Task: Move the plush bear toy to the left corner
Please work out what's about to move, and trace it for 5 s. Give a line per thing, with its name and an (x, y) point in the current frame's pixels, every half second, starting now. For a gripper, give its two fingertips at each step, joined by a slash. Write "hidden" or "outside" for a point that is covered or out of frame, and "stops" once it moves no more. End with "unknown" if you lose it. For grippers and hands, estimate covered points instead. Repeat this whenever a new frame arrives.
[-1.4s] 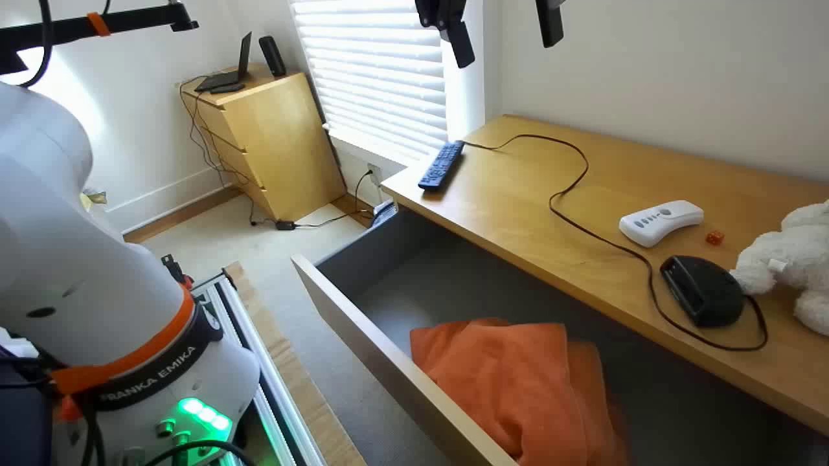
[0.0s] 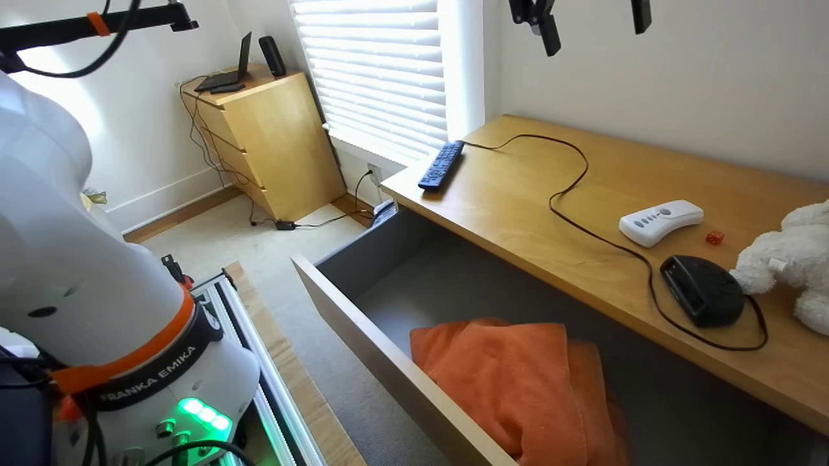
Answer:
white plush bear: (800, 261) (800, 261) (800, 261) (800, 261) (800, 261) (800, 261) (800, 261) (800, 261) (801, 267) (797, 248) (788, 198)
gripper: (644, 30)/(560, 53) (752, 51)/(655, 62) outside/(759, 113) outside/(791, 159) outside/(790, 156) outside/(765, 206) outside/(769, 230) outside/(773, 239) outside/(768, 247) outside/(782, 263) (806, 215)/(789, 211)

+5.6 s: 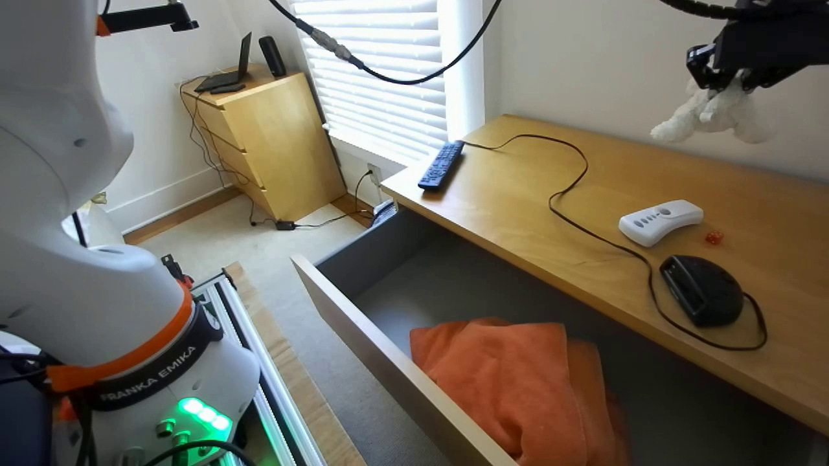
white plush bear: (716, 110) (649, 126) (622, 126) (590, 123) (545, 113) (510, 108) (512, 117) (514, 126) stops
gripper: (725, 107)/(713, 107) (659, 127)/(649, 128) (659, 127)/(649, 128) (580, 134)/(574, 135) (535, 110)/(530, 112) (520, 112)/(516, 114) (519, 125)/(515, 128) (529, 116)/(513, 124) (566, 85)/(533, 90) (645, 74)/(595, 73) (651, 69)/(591, 58)

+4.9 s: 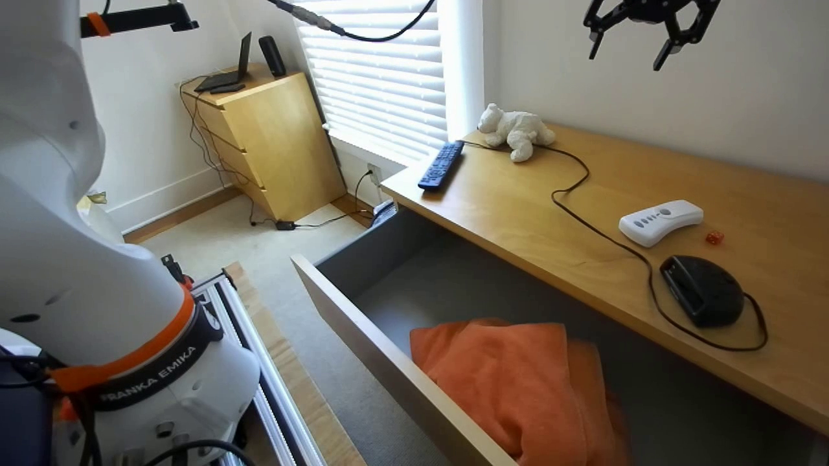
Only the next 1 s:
gripper: (654, 69)/(594, 60) (626, 80)/(565, 67) (569, 90)/(512, 75)

